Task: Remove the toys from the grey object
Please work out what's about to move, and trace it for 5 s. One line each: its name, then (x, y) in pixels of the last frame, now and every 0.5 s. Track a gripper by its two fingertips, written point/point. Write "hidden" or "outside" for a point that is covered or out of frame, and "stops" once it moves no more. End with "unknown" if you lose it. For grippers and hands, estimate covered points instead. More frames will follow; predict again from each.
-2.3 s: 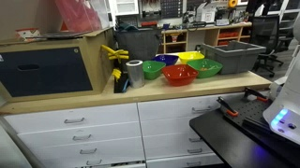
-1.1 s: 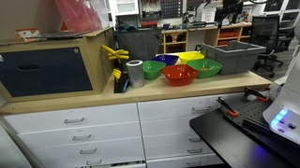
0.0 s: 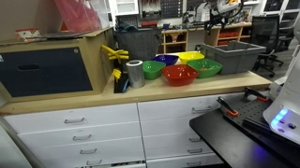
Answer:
gripper: (222, 31)/(210, 35) (228, 34)/(216, 38) (231, 41)/(218, 45) (225, 48)/(213, 51) (222, 49)/(211, 51) (218, 52)/(207, 53) (213, 51)/(202, 51) (213, 51)/(202, 51) (216, 52)/(204, 52) (221, 56)/(209, 56) (219, 58)/(210, 59)

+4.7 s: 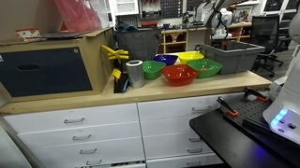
gripper: (221, 57)/(209, 57) (216, 57)/(211, 57) (212, 53)/(212, 53) (217, 55)/(212, 56) (221, 54)/(209, 54) (221, 50)/(209, 51) (221, 49)/(209, 50) (222, 50)/(211, 52) (229, 53)/(217, 54) (231, 59)/(218, 59) (227, 61)/(217, 61)

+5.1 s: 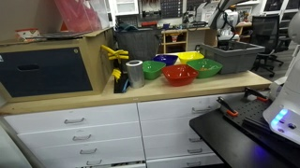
small reddish-brown toy: hidden hidden hidden (222, 49) (219, 46) (213, 42) (206, 39) (196, 41) (190, 46) (188, 43) (187, 41)
gripper: (226, 61)/(217, 61) (222, 62)/(221, 62) (222, 59)/(221, 59) (221, 53)/(220, 53) (219, 47)/(219, 47) (213, 39)/(212, 39) (206, 38)/(206, 38) (196, 41)/(196, 41) (190, 47)/(190, 47) (187, 45)/(186, 45) (188, 41)/(188, 41)

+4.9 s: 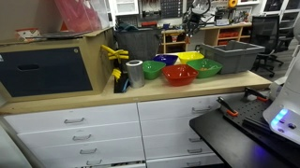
small reddish-brown toy: (187, 40) (187, 42) (177, 49) (171, 53) hidden hidden hidden hidden hidden hidden hidden
gripper: (188, 40)/(187, 40) (188, 42)/(187, 42) (178, 49)/(177, 49) (170, 55)/(170, 54) (169, 55)/(165, 54) (172, 47)/(163, 44) (181, 36)/(170, 33) (189, 28)/(176, 26) (197, 28)/(184, 28) (205, 31)/(191, 31) (209, 31)/(196, 32)

